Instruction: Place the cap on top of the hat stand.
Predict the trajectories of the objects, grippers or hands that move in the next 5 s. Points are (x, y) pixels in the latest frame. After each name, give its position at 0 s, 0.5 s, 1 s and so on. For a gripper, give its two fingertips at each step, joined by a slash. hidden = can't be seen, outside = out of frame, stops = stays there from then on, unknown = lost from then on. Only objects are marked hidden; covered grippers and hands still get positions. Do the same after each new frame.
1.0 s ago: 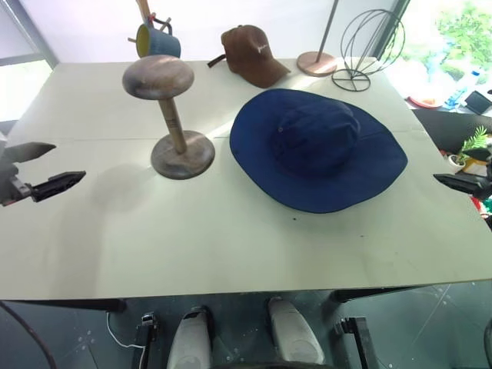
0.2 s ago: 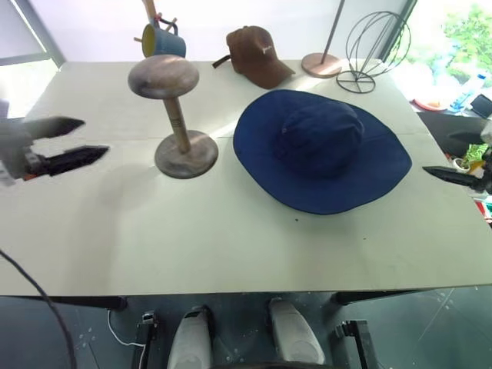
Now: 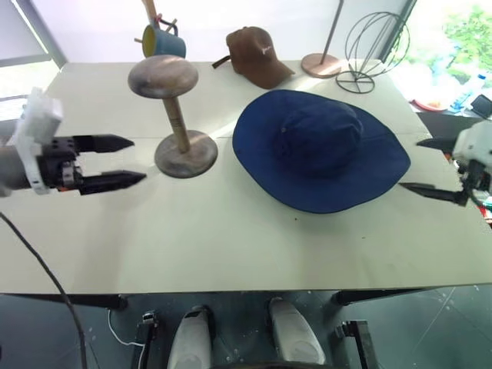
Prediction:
blue wide-brimmed hat: (321, 149) (321, 149) (322, 148) (324, 142) (300, 104) (269, 54) (202, 62) (140, 96) (134, 114) (146, 116) (154, 118)
left gripper: (135, 143)/(147, 176) (191, 155)/(193, 195) (197, 151)/(199, 190) (197, 147)/(201, 185) (154, 124)/(169, 160) (101, 95)/(129, 129) (48, 103)/(62, 138) (17, 128)/(0, 168) (8, 135)/(0, 174) (17, 130)/(0, 169) (35, 131)/(0, 177)
right gripper: (416, 144)/(397, 183) (360, 181)/(346, 222) (327, 185)/(311, 219) (331, 189)/(310, 212) outside outside outside (146, 91)/(149, 95) (179, 155)/(181, 158) (175, 133)/(182, 162) (248, 121)/(250, 153)

